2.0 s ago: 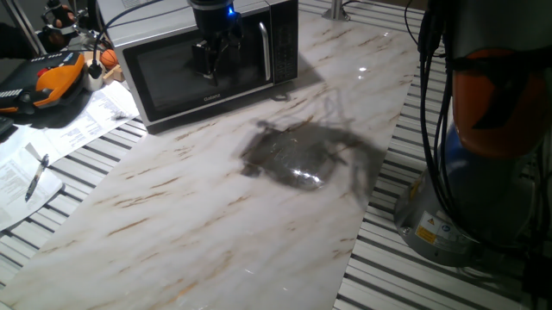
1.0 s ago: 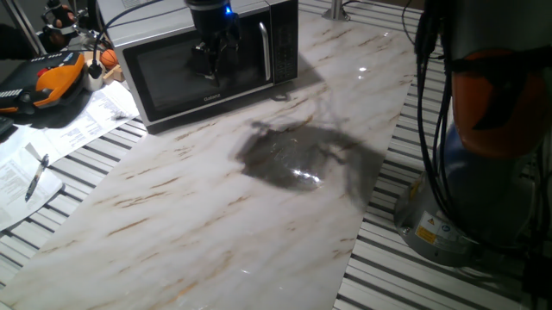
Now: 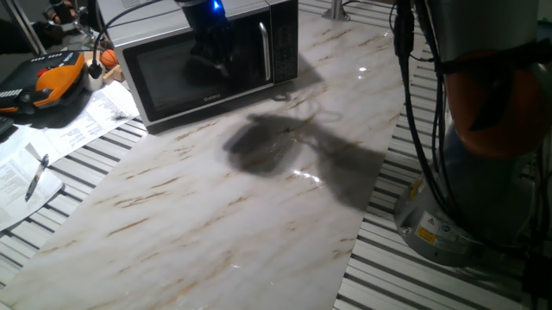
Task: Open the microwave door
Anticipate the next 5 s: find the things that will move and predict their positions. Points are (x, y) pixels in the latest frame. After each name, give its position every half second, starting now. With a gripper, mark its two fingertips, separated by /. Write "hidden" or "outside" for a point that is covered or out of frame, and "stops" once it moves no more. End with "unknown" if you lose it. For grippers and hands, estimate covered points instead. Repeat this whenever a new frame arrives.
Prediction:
black two-finger gripper: (228, 77)/(223, 67) (237, 40)/(232, 33) (237, 40)/(232, 32) (237, 40)/(234, 32) (240, 37)/(245, 30) (246, 33)/(261, 26) (248, 21)/(270, 15) (252, 15)/(273, 10) (247, 18)/(268, 13) (245, 21)/(267, 15) (245, 25)/(268, 18)

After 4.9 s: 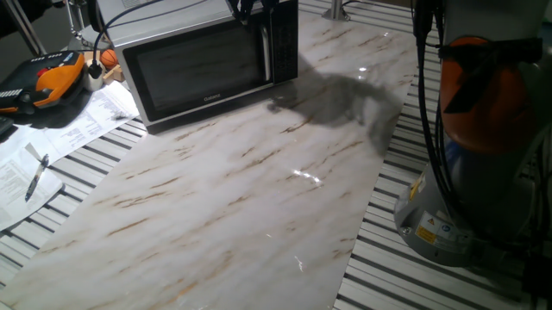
black two-finger gripper: (245, 24)/(267, 17) (246, 26)/(268, 19) (247, 26)/(269, 19) (248, 26)/(269, 20) (252, 28)/(266, 24) (256, 30)/(264, 27) (257, 32)/(263, 30) (258, 35)/(264, 34) (259, 39)/(267, 37) (256, 39)/(268, 38) (256, 32)/(268, 30)

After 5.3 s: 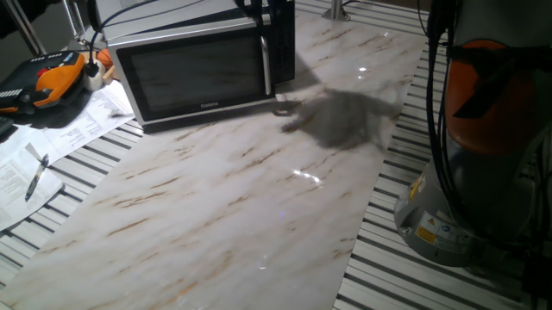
microwave door: (198, 71) (198, 71) (198, 71) (198, 71) (198, 71) (198, 71) (199, 75) (199, 79) (198, 85) (195, 90) (195, 91)
black two-finger gripper: (258, 23)/(271, 22) (258, 13)/(271, 8) (253, 14)/(265, 10) (246, 17)/(259, 14) (242, 17)/(256, 17) (240, 20)/(254, 19) (240, 27)/(254, 26) (239, 34)/(254, 34) (237, 44)/(253, 44) (236, 50)/(251, 51) (243, 41)/(255, 43)

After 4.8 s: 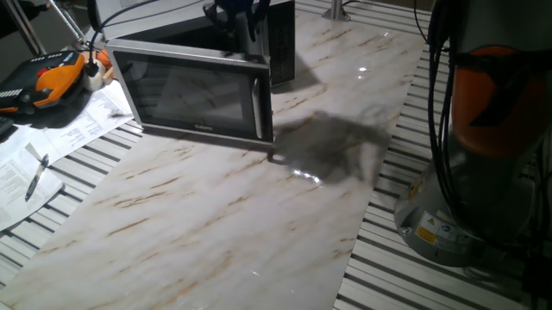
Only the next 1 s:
black two-finger gripper: (236, 49)/(252, 50) (254, 29)/(259, 33) (256, 30)/(260, 34)

